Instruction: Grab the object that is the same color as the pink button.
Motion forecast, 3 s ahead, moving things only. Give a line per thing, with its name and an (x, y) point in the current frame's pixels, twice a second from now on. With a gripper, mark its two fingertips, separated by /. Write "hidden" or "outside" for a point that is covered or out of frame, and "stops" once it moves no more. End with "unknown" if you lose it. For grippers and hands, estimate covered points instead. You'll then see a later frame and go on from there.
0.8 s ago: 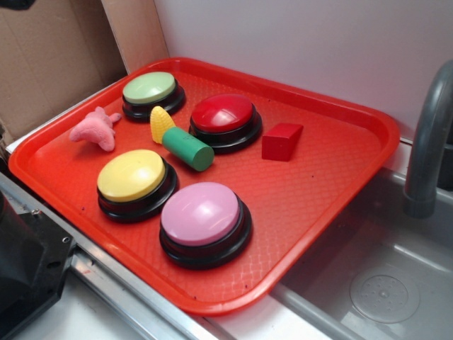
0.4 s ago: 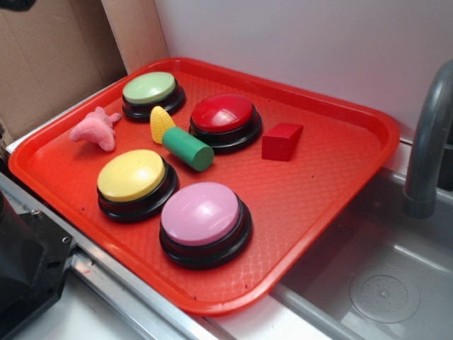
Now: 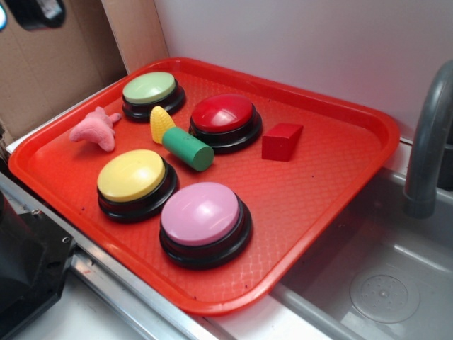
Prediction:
pink plush toy: (96, 130) (96, 130) (96, 130) (96, 125) (97, 104) (98, 82) (98, 69)
robot's right gripper: (6, 32)/(51, 29) (43, 66)/(97, 58) (71, 107)/(118, 98) (84, 139)/(127, 130) (90, 145)/(128, 137) (95, 118)/(124, 117) (116, 55)/(145, 52)

